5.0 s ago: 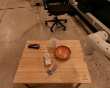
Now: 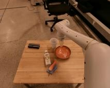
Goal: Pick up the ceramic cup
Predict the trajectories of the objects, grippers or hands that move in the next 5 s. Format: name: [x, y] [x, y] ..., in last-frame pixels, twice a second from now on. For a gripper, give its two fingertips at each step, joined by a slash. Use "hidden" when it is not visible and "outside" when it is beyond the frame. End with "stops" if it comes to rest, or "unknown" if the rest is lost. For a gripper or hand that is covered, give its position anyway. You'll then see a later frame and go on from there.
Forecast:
robot gripper: [61, 47]/[62, 46] [60, 48]/[61, 47] [60, 49]/[61, 48] [59, 49]/[60, 47] [59, 49]/[60, 47] [58, 49]/[59, 47] [58, 48]/[59, 47] [57, 48]/[58, 47] [57, 48]/[58, 47] [56, 48]/[57, 46] [56, 48]/[57, 46]

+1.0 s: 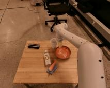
robot gripper: [60, 49]/[61, 48] [59, 49]/[60, 47] [59, 49]/[60, 47] [58, 49]/[59, 47] [58, 48]/[59, 47] [57, 48]/[58, 47] [57, 48]/[58, 47] [56, 48]/[57, 46] [56, 48]/[57, 46] stops

